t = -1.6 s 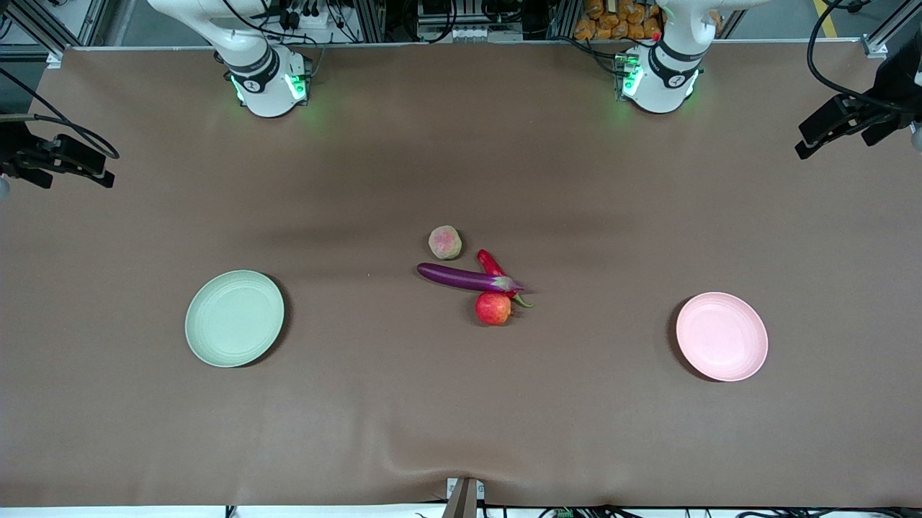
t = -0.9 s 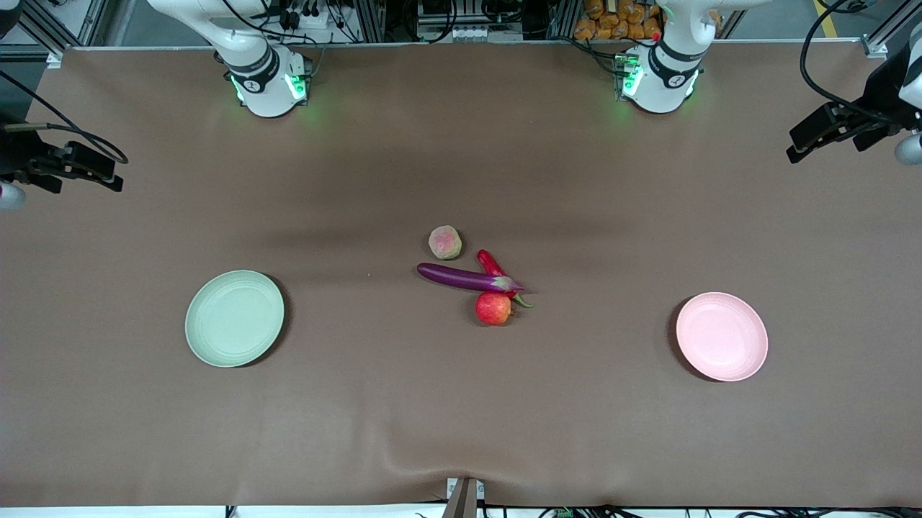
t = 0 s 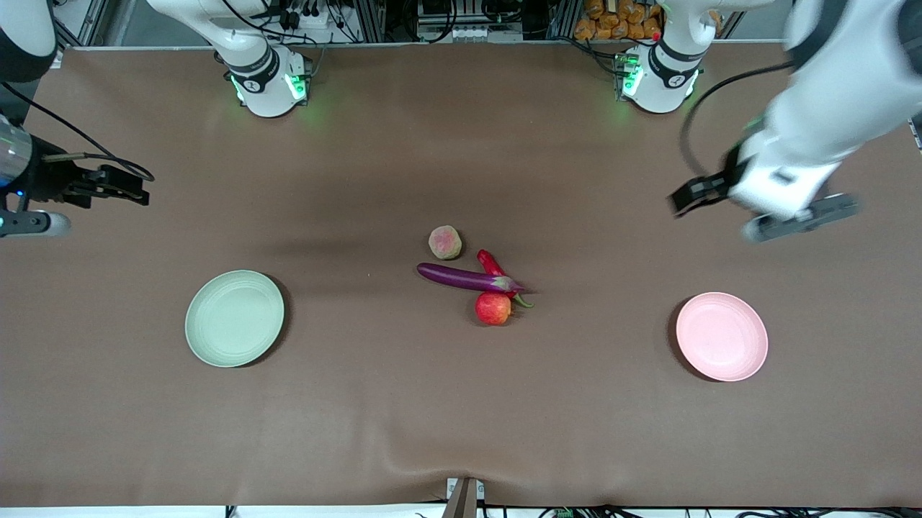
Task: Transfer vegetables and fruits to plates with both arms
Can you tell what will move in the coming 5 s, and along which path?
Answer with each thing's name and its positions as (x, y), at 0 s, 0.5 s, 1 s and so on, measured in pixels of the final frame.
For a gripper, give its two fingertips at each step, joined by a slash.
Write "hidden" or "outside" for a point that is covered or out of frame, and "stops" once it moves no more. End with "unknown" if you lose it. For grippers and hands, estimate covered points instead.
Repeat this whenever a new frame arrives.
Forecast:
long purple eggplant: (471, 279) (471, 279) (471, 279) (471, 279) (471, 279) (471, 279) (473, 279) (511, 279) (619, 290) (712, 332) (724, 352)
robot's left gripper: (679, 213)/(732, 198) (557, 248)/(597, 221) (491, 289)/(518, 256) (465, 291)/(482, 257) (460, 292)/(474, 258) (461, 289)/(475, 256) (464, 286)/(477, 260) (492, 295)/(501, 281) (637, 305)/(649, 293) (713, 345)/(727, 337) (718, 363)/(732, 356)
robot's right gripper: (92, 203)/(145, 199) (134, 225)/(180, 221) (166, 236)/(204, 233) (185, 234)/(219, 231) (208, 226)/(237, 226) (246, 218)/(272, 227) (300, 226)/(325, 240) (352, 238)/(376, 255) (405, 234)/(429, 253) (431, 231)/(454, 250) (436, 236)/(457, 252)

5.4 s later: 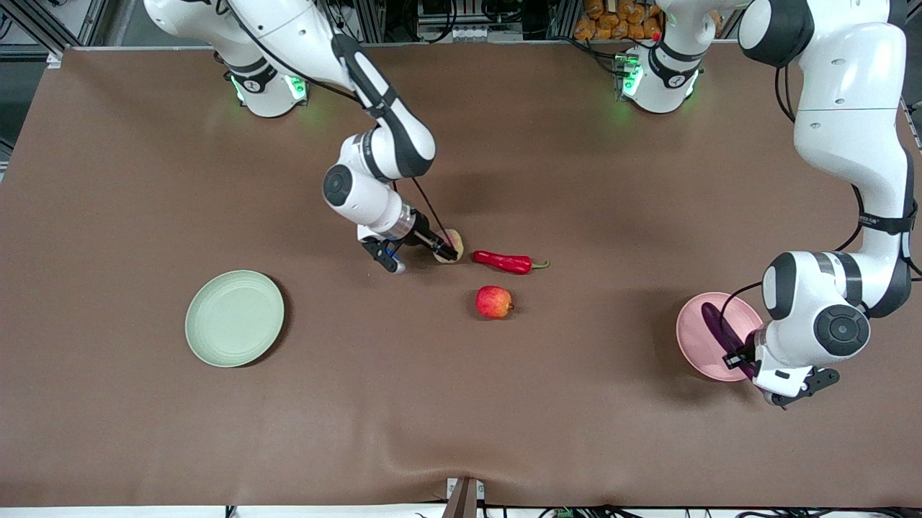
pale pink-green peach: (448, 246) (359, 257) (270, 274) (225, 288) (213, 299) hidden hidden hidden hidden (225, 308) (225, 308)
red chili pepper: (507, 262) (507, 262) (507, 262) (507, 262) (507, 262) (507, 263) (508, 264) (509, 266) (551, 277) (634, 309) (697, 322)
robot's left gripper: (732, 358)/(746, 352) (733, 359)/(758, 348) (719, 357)/(761, 341) (595, 332)/(619, 298) (555, 308)/(559, 270) (525, 290)/(524, 253) (519, 280)/(517, 245) (512, 272)/(513, 259) (560, 290)/(565, 275) (635, 326)/(644, 312) (705, 346)/(717, 335)
robot's right gripper: (435, 239)/(454, 254) (355, 249)/(375, 266) (243, 274)/(268, 282) (203, 293)/(228, 285) (197, 309)/(219, 292) (189, 315)/(217, 295) (212, 303)/(242, 293) (251, 299)/(279, 301) (315, 300)/(343, 315) (401, 298)/(427, 321) (445, 292)/(469, 317)

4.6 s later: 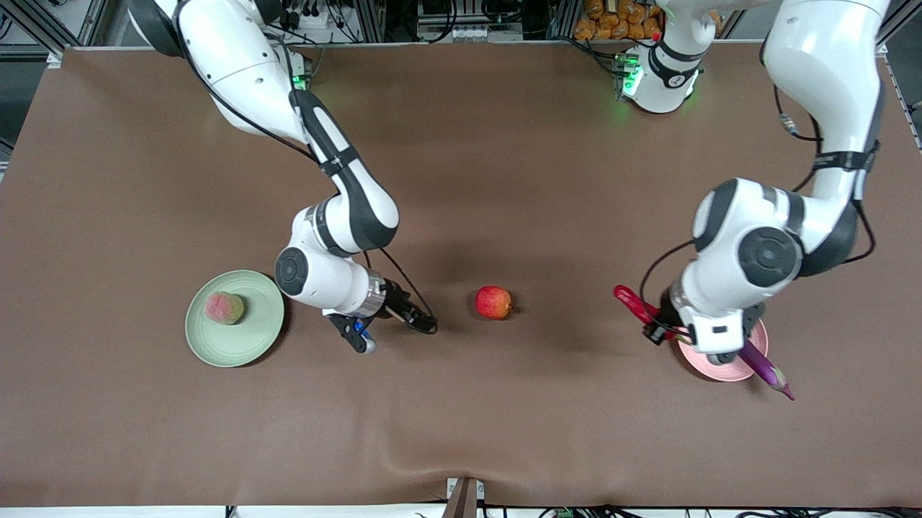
red chili pepper: (644, 312) (703, 324) (763, 335) (777, 337) (750, 346) (727, 358) (731, 363) stops
red pomegranate: (494, 302) (494, 302) (494, 302) (494, 303) (467, 319) (400, 331) (318, 322) (250, 316) stops
robot's left gripper: (644, 329)/(654, 315) (713, 348)/(725, 337) (761, 354)/(774, 345) (776, 351)/(790, 343) (741, 363)/(753, 354) (734, 371)/(748, 363) (728, 380)/(762, 360) (735, 352)/(775, 329) (764, 276)/(819, 260) (827, 212)/(886, 201) (812, 162)/(875, 152)
robot's right gripper: (407, 298)/(432, 322) (449, 291)/(474, 316) (471, 287)/(498, 307) (479, 290)/(505, 306) (463, 309)/(484, 325) (368, 328)/(390, 346) (273, 321)/(295, 331) (224, 312)/(243, 313) (213, 317)/(236, 311) (148, 318)/(184, 304) (55, 273)/(108, 262)

